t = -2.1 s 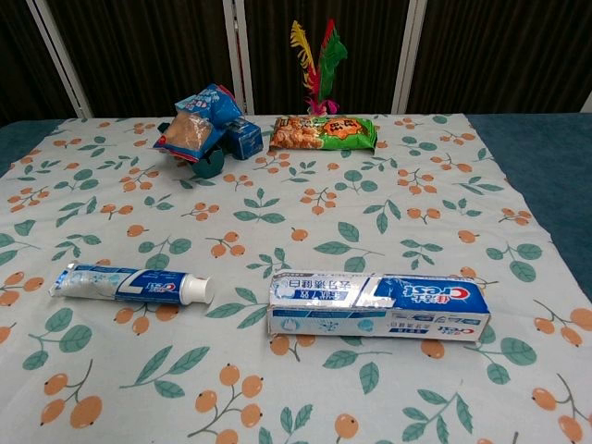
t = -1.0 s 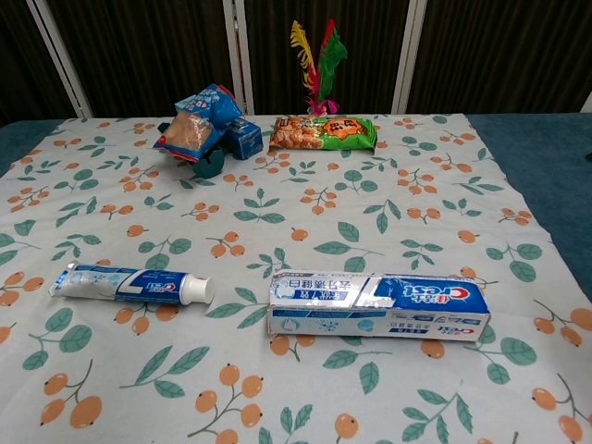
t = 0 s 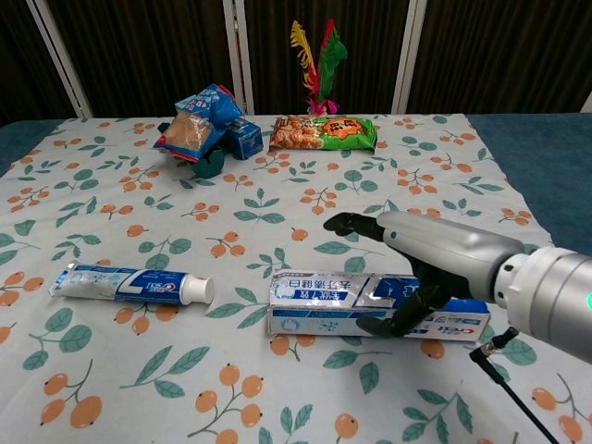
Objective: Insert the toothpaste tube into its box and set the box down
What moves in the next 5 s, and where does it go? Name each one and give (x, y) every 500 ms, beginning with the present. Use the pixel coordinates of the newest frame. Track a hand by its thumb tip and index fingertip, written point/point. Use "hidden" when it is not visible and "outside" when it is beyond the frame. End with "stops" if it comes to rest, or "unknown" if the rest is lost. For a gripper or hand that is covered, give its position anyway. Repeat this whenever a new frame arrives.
blue and white toothpaste tube: (132, 284) (132, 284) (132, 284) (132, 284) (132, 284) (132, 284) (131, 287) (130, 277) (139, 119) (200, 22) (217, 43)
Crest toothpaste box: (378, 306) (378, 306) (380, 302) (412, 296) (418, 268) (429, 253) (434, 248) (446, 227) (466, 195) (464, 183) (473, 173)
left robot hand: outside outside outside outside (0, 252)/(35, 203) (62, 291)/(99, 243) (97, 302)/(122, 266) (110, 291)/(118, 264) (120, 133)/(120, 105) (176, 33)/(179, 3) (188, 48)/(200, 15)
right robot hand: (358, 323)/(325, 226) (338, 344)/(306, 253) (345, 325)/(322, 266) (373, 299)/(361, 247) (379, 269)/(368, 218) (390, 253)/(380, 202) (396, 248)/(385, 198) (407, 226)/(397, 175) (429, 192)/(420, 142) (426, 181)/(419, 128) (434, 168)/(430, 116)

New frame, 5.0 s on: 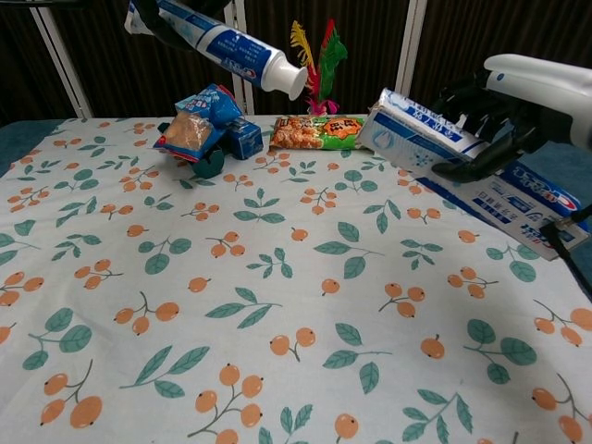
blue and white toothpaste tube: (217, 43) (248, 59) (294, 69) (331, 67) (370, 45) (426, 42) hidden hidden hidden hidden hidden
Crest toothpaste box: (473, 173) (474, 175) (484, 169) (490, 157) (493, 150) (507, 109) (536, 69) (581, 46) hidden (574, 199) (521, 284)
left robot hand: (188, 48)/(200, 15) (221, 64)/(233, 30) (266, 73)/(281, 41) (301, 68)/(317, 36) (337, 42)/(355, 11) (371, 20)/(394, 0) outside outside outside outside outside
right robot hand: (434, 168)/(430, 116) (435, 170)/(432, 116) (444, 163)/(443, 107) (455, 151)/(457, 93) (458, 138)/(467, 81) (476, 92)/(495, 46) (504, 34)/(531, 0) outside outside (545, 179)/(558, 132) (482, 275)/(475, 232)

